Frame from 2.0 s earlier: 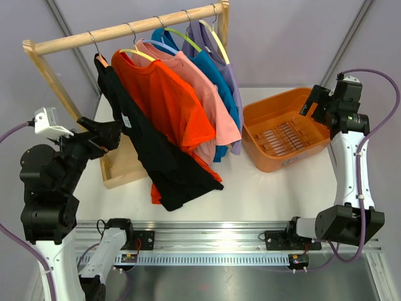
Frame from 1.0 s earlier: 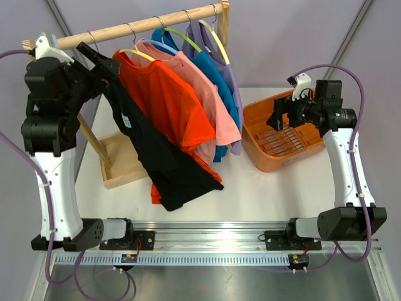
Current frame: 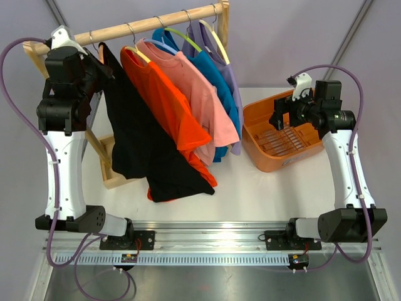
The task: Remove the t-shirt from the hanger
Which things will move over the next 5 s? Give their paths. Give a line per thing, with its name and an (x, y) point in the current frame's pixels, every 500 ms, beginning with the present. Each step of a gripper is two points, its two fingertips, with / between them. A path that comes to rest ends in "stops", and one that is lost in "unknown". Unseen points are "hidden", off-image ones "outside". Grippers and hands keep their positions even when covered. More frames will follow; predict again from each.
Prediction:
black t-shirt: (149, 143) (149, 143) (145, 150) (146, 156) (153, 159) (161, 162) (171, 169) (181, 179) (182, 183) (186, 184) (186, 184)
orange hanger: (102, 61) (105, 61) (104, 83) (111, 102) (130, 115) (150, 128) (173, 138) (197, 145) (201, 146) (208, 147) (209, 147)
robot's left gripper: (107, 70)/(109, 69) (110, 68)/(112, 67) (111, 78)/(113, 77) (112, 124)/(114, 124) (142, 147)/(143, 148) (149, 155)/(150, 157) (170, 147)/(170, 148) (190, 156)/(191, 156) (195, 157)/(196, 158) (203, 158)/(203, 159) (207, 159)/(208, 159)
robot's right gripper: (270, 121)/(290, 113) (267, 126)/(284, 114) (262, 138)/(274, 121) (255, 152)/(260, 132) (253, 149)/(256, 128) (254, 131)/(258, 109) (256, 131)/(262, 109) (257, 146)/(266, 128) (254, 158)/(261, 145) (250, 164)/(257, 154) (249, 164)/(255, 156)

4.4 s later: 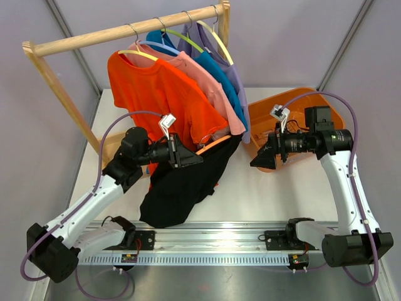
black t-shirt: (185, 184) (186, 184) (186, 184) (187, 185) (187, 186) (187, 186) (187, 187) (186, 186) (182, 189) (179, 191) (179, 191)
orange hanger: (207, 147) (209, 147) (211, 147) (213, 148) (214, 150) (216, 152) (214, 154) (210, 158) stops
robot's left gripper: (202, 158)/(203, 158) (207, 159)/(208, 159) (207, 158)/(208, 158) (207, 158)/(208, 158) (211, 162)/(212, 163) (212, 163)/(213, 163) (212, 162)/(212, 162) (201, 173)/(201, 173) (193, 177)/(194, 177) (193, 176)/(193, 177) (193, 171)/(194, 172)
robot's right gripper: (251, 163)/(257, 153) (249, 164)/(256, 156) (246, 161)/(253, 155) (244, 157)/(251, 154) (238, 153)/(246, 153) (235, 150)/(242, 152) (238, 144)/(238, 144) (244, 138)/(244, 138) (245, 145)/(245, 145) stops

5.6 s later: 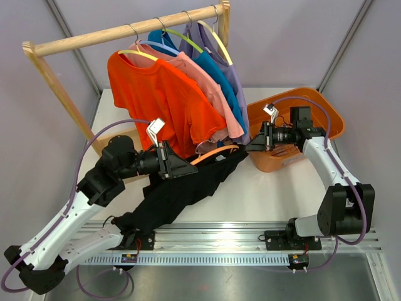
orange hanger: (210, 154) (216, 152) (215, 153) (214, 157) (214, 161) (213, 163) (212, 166) (214, 166) (214, 167) (215, 166) (212, 162)
robot's left gripper: (196, 168)/(197, 168) (205, 166)/(205, 166) (202, 168)/(202, 168) (198, 173)/(198, 174) (200, 177)/(200, 177) (201, 180)/(201, 180) (202, 177)/(202, 177) (207, 176)/(207, 178) (208, 181)/(208, 181) (205, 183)/(205, 183) (203, 177)/(203, 177)
robot's right gripper: (245, 149)/(245, 149) (250, 144)/(250, 144) (250, 141)/(253, 137) (253, 147)/(254, 136) (245, 159)/(243, 143) (235, 163)/(228, 144) (225, 165)/(224, 163) (223, 165)/(222, 163) (223, 166)/(222, 163) (226, 169)/(220, 149) (234, 149)/(244, 141)

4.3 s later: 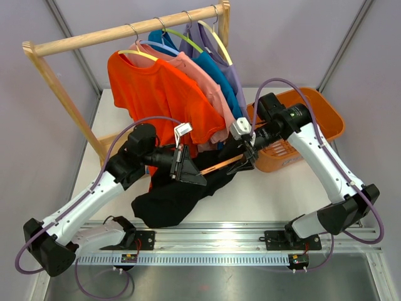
black t-shirt: (185, 189) (183, 189) (182, 189) (181, 189) (181, 190) (181, 190) (180, 186) (180, 183) (183, 179) (185, 177) (178, 172)
orange hanger: (216, 167) (213, 163) (210, 159) (208, 157) (208, 158) (209, 158) (211, 153) (213, 145) (221, 138) (223, 133) (215, 124)
robot's left gripper: (207, 182)/(207, 182) (203, 180)/(203, 180) (203, 175)/(203, 175) (202, 175)/(202, 175) (200, 178)/(200, 178) (198, 181)/(198, 181) (202, 172)/(202, 172) (205, 162)/(205, 161) (210, 155)/(210, 155) (216, 145)/(215, 144) (206, 141)/(207, 140)
robot's right gripper: (227, 173)/(219, 157) (231, 150)/(237, 137) (229, 145)/(240, 145) (230, 140)/(233, 140) (238, 135)/(238, 135) (242, 143)/(242, 143) (244, 140)/(244, 140) (244, 135)/(244, 135) (247, 134)/(247, 134) (249, 132)/(249, 132) (244, 129)/(244, 129)

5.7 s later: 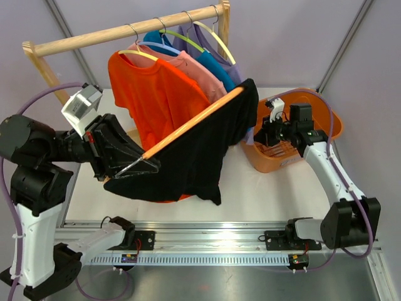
black t-shirt: (192, 151) (186, 177) (184, 182) (188, 182) (193, 178) (189, 175) (186, 173) (182, 171) (185, 176) (178, 186) (177, 189)
orange hanger: (179, 132) (194, 140) (194, 150) (195, 153) (195, 150) (194, 136) (195, 131) (197, 126) (195, 142) (192, 153) (194, 153)
robot's left gripper: (161, 161)/(160, 163) (179, 162)/(178, 163) (178, 173)/(178, 174) (174, 180)/(173, 181) (175, 169)/(175, 170) (176, 158)/(175, 158) (173, 152)/(173, 152) (175, 143)/(174, 143) (174, 162)/(174, 163) (175, 171)/(175, 172) (180, 170)/(180, 170)
robot's right gripper: (254, 138)/(254, 138) (250, 146)/(256, 132) (243, 161)/(244, 141) (239, 151)/(239, 142) (261, 132)/(261, 132) (259, 131)/(259, 131) (260, 133)/(260, 133) (260, 138)/(260, 138) (243, 149)/(244, 145) (248, 148)/(247, 128) (228, 168)/(223, 155)

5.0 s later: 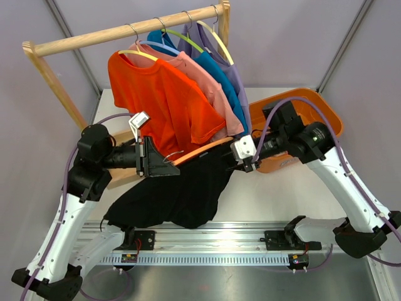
black t-shirt: (177, 189) (177, 189) (177, 189) (177, 190) (180, 185) (182, 182) (182, 182) (180, 192) (186, 190) stops
orange hanger: (194, 153) (194, 151) (196, 149) (197, 150) (195, 147) (194, 142) (197, 137) (207, 151) (210, 153) (205, 157) (202, 157)
robot's left gripper: (180, 170)/(180, 170) (181, 169)/(181, 169) (183, 167)/(183, 167) (183, 169)/(183, 169) (181, 167)/(181, 167) (182, 163)/(182, 163) (184, 158)/(184, 157) (192, 167)/(191, 167) (191, 177)/(191, 177) (189, 180)/(189, 180) (187, 180)/(187, 181)
robot's right gripper: (226, 168)/(221, 156) (216, 156)/(213, 144) (215, 157)/(212, 146) (216, 148)/(216, 148) (229, 137)/(229, 137) (225, 132)/(225, 132) (226, 129)/(226, 129) (236, 147)/(236, 145) (244, 154)/(245, 140) (246, 144)/(253, 132) (236, 131)/(246, 127)

